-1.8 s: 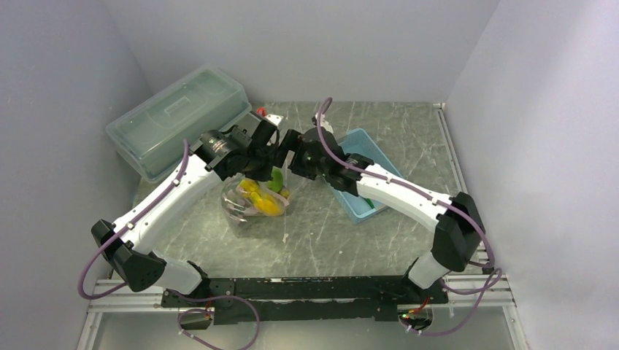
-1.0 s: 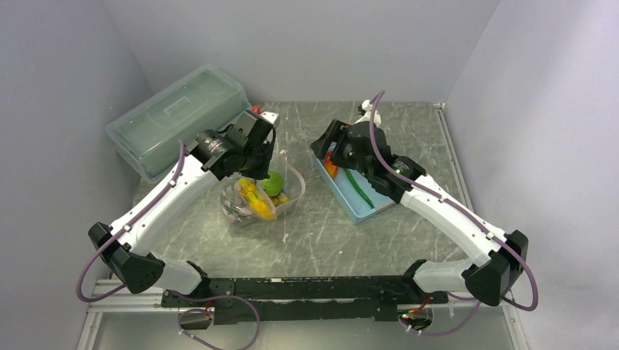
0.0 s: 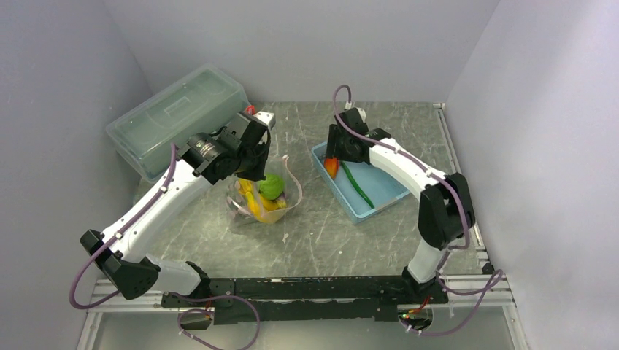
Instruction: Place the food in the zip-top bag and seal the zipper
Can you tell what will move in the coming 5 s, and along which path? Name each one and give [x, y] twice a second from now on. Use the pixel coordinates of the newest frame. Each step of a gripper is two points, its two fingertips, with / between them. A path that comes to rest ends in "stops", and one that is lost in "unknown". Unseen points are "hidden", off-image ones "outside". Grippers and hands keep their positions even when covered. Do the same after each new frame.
red-orange mango: [332, 165] [332, 165] [332, 166] [332, 166] [335, 151] [324, 144] [301, 158] [290, 171] [283, 179] [278, 183] [275, 185]
robot's right gripper: [329, 155]/[347, 158] [328, 158]/[344, 161] [326, 163]/[341, 166] [327, 163]/[340, 165] [331, 142]/[345, 145] [322, 139]/[335, 140] [294, 156]/[304, 153] [285, 172]/[295, 168] [278, 177]/[289, 175] [272, 180]/[284, 180] [263, 185]/[276, 185]

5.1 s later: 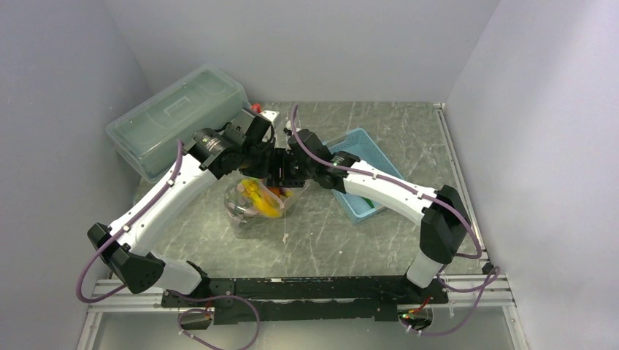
long green chili pepper: [357, 185] [357, 185] [357, 185] [357, 185] [357, 185] [357, 185] [357, 185] [357, 185] [355, 184] [350, 183] [350, 166]
robot's right gripper: [263, 185]/[276, 184] [266, 180]/[284, 179] [283, 169]/[300, 166] [316, 155]/[331, 153] [338, 156]/[350, 155] [342, 165]/[352, 164] [342, 165]/[351, 164] [340, 166]/[350, 165] [343, 166]/[347, 166] [349, 160]/[349, 160] [355, 135]/[355, 135]

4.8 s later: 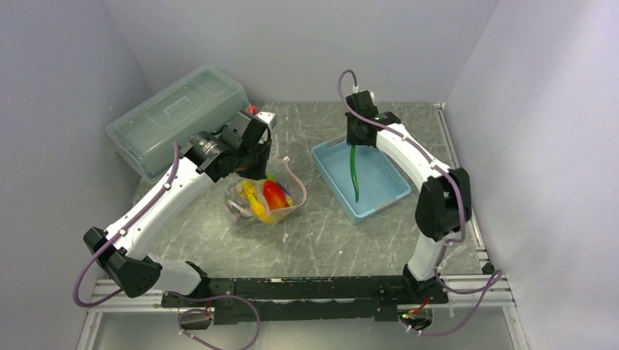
long green chili pepper: [353, 170] [343, 159] [332, 149] [315, 151] [299, 156] [288, 163] [281, 171] [281, 172] [282, 166] [277, 163] [273, 168]
robot's right gripper: [354, 141]/[355, 141] [349, 125]/[349, 125] [341, 109]/[341, 109] [328, 113]/[328, 113] [317, 116]/[318, 116] [302, 128]/[302, 128] [290, 143]/[291, 143] [290, 146]/[291, 146] [296, 132]/[296, 132] [288, 135]/[289, 135] [283, 139]/[284, 139]

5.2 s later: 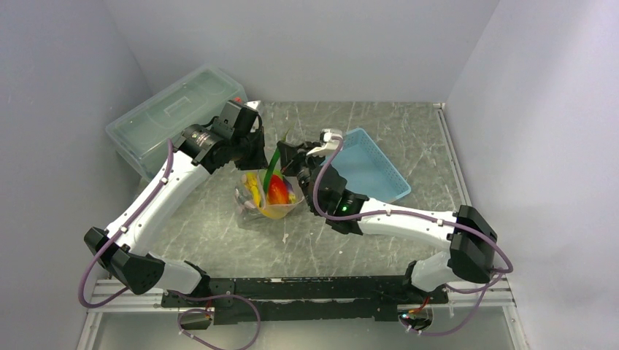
long green chili pepper: [271, 170] [272, 167] [274, 163] [273, 162] [276, 163] [279, 167] [274, 174] [266, 192] [267, 202] [262, 197] [262, 196]
robot's right gripper: [281, 143]/[281, 143] [284, 139]/[284, 139] [285, 133]/[286, 133] [284, 133]/[284, 133] [292, 134]/[293, 134] [294, 140]/[295, 141] [289, 146]/[289, 147] [275, 167]/[276, 167] [272, 183]/[273, 183] [275, 186]/[287, 184] [288, 161]/[301, 160]

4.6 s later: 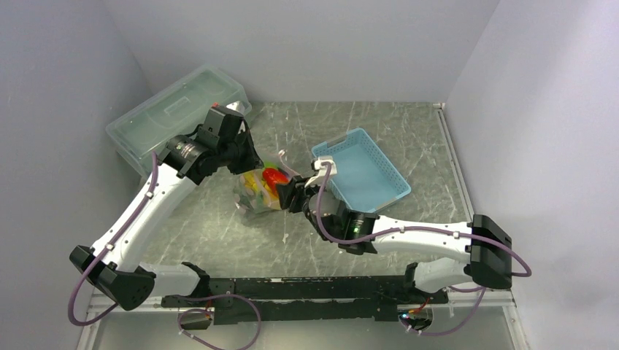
clear zip-top bag: [266, 188] [268, 191] [270, 194] [273, 192] [275, 191] [276, 191] [280, 196] [284, 203] [286, 210] [287, 212] [291, 214]
red-orange mango: [277, 182] [279, 183] [280, 185] [282, 189] [282, 191] [283, 193] [286, 199] [290, 209] [292, 219] [293, 223] [294, 224]
long green chili pepper: [260, 194] [263, 196] [265, 197] [261, 200] [259, 200] [260, 198] [264, 199] [271, 206] [276, 213] [277, 216] [278, 218]
yellow bananas: [264, 189] [266, 193] [268, 198] [271, 200] [273, 201] [274, 202] [276, 207] [281, 216] [283, 225] [284, 227] [290, 233]
round green fruit: [271, 174] [270, 177] [270, 180] [274, 180] [276, 179] [277, 180] [280, 183] [287, 191] [290, 200] [290, 203] [294, 204]
purple eggplant: hidden hidden hidden [284, 188] [284, 188] [285, 189] [289, 194] [294, 204] [297, 214] [299, 217] [309, 218]
robot's left gripper: [263, 164]/[263, 164] [262, 165]/[262, 165] [263, 166]/[263, 166] [265, 166]/[265, 166] [266, 167]/[266, 167] [266, 167]/[266, 167] [270, 172]/[270, 172] [276, 182]/[276, 182] [280, 190]/[280, 190] stops
robot's right gripper: [277, 183]/[290, 181] [290, 156]/[303, 156] [312, 143]/[325, 144] [328, 143]/[342, 144] [334, 139]/[360, 142] [326, 152]/[352, 148] [311, 175]/[331, 155] [316, 191]/[325, 159] [310, 199]/[310, 167] [305, 202]/[303, 188] [305, 196]/[305, 196]

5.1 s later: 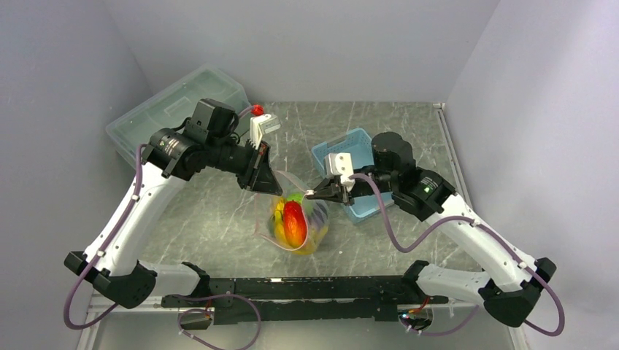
clear zip-top bag: [292, 215] [299, 219] [298, 229] [293, 232] [288, 231] [288, 230] [288, 230] [289, 228] [291, 226] [297, 220] [305, 212]
red-orange mango: [294, 224] [292, 224] [287, 232] [281, 228] [275, 223] [274, 221] [274, 220] [273, 220] [274, 221] [280, 220] [288, 213]
long green chili pepper: [279, 219] [278, 227] [274, 234] [271, 228] [268, 221] [268, 219] [268, 218] [268, 217] [268, 217] [271, 221] [281, 215]
yellow bananas: [293, 235] [310, 245] [310, 256] [300, 259] [293, 257] [290, 256] [289, 255] [291, 254] [296, 252] [308, 246] [316, 238]
round green fruit: [296, 204] [306, 210] [308, 222] [305, 223] [302, 221] [301, 220] [301, 220] [300, 218] [301, 216] [304, 211] [312, 203]
purple eggplant: [313, 219] [322, 226] [322, 237] [317, 242] [312, 244] [310, 245] [309, 245] [311, 242] [314, 237] [322, 226] [329, 218]
robot's left gripper: [282, 192]/[282, 192] [277, 184]/[284, 193] [276, 173]/[282, 189] [289, 175]/[292, 189] [294, 174]/[294, 190] [297, 182]/[296, 194] [296, 187]/[295, 196] [297, 191]/[296, 193] [296, 191]/[296, 193] stops
robot's right gripper: [307, 196]/[307, 196] [314, 195]/[314, 194] [311, 205]/[311, 205] [304, 208]/[304, 208] [298, 206]/[298, 206] [296, 206]/[296, 205] [295, 203]/[295, 203] [295, 203]/[295, 203] [296, 202]/[296, 202] [303, 194]/[304, 193] [312, 184]/[312, 184]

